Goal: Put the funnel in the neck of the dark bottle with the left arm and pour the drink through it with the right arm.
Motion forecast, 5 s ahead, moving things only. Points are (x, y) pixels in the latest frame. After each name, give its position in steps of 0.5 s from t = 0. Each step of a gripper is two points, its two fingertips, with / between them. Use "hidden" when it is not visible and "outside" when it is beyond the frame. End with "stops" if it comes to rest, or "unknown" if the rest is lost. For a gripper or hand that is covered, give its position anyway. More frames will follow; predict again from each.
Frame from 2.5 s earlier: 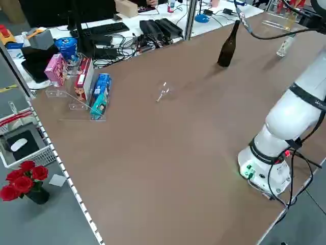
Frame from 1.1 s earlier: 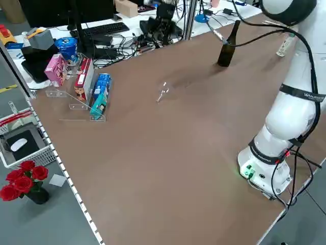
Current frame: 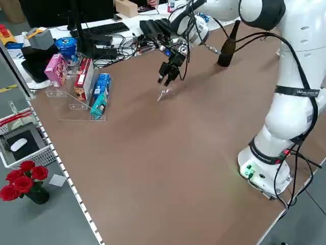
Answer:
clear plastic funnel: (165, 91) (165, 87) (173, 65) (187, 32) hidden hidden hidden hidden (243, 9) stops
left gripper: (159, 83)/(166, 86) (161, 79)/(165, 81) (171, 59)/(174, 60) (185, 28)/(188, 29) outside outside outside outside (235, 8)/(237, 10) (232, 8)/(237, 10) (230, 8)/(238, 9)
right gripper: outside outside outside outside outside (286, 37)/(298, 43) (285, 38)/(296, 44) (283, 40)/(294, 46) (281, 42)/(292, 47) stops

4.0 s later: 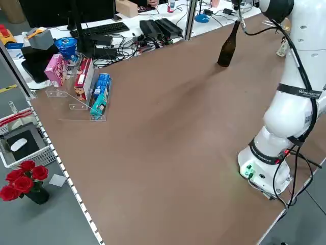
left gripper: (235, 8)/(237, 10) (232, 8)/(237, 10) (230, 8)/(238, 9) (228, 8)/(238, 9) (227, 13)/(233, 17) (227, 17)/(231, 22) (230, 18)/(234, 24) (229, 22)/(237, 29) (229, 26)/(239, 33) (229, 29)/(239, 35) (229, 31)/(239, 38)

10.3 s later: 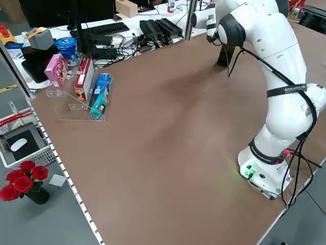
left gripper: (229, 37)/(236, 41) (229, 37)/(236, 41) (229, 37)/(236, 41) (229, 37)/(236, 41) (229, 37)/(236, 41) (229, 37)/(236, 41) (229, 36)/(238, 41) (225, 33)/(236, 38) (217, 30)/(227, 32) (211, 28)/(222, 28) outside

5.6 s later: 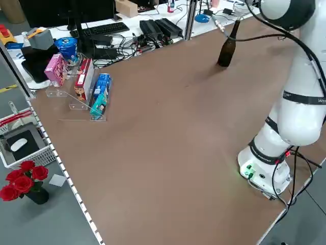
right gripper: outside outside outside (282, 38)/(291, 43) (281, 40)/(290, 45) (280, 42)/(289, 46) (280, 43)/(290, 47) (280, 44)/(290, 48) (280, 44)/(291, 48) (281, 44)/(293, 48) (286, 37)/(298, 41)

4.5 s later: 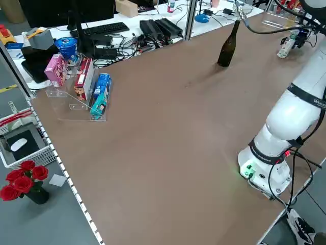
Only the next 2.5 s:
right gripper: (281, 44)/(293, 48) (286, 37)/(298, 41) (291, 29)/(303, 34) (294, 25)/(306, 30) outside outside

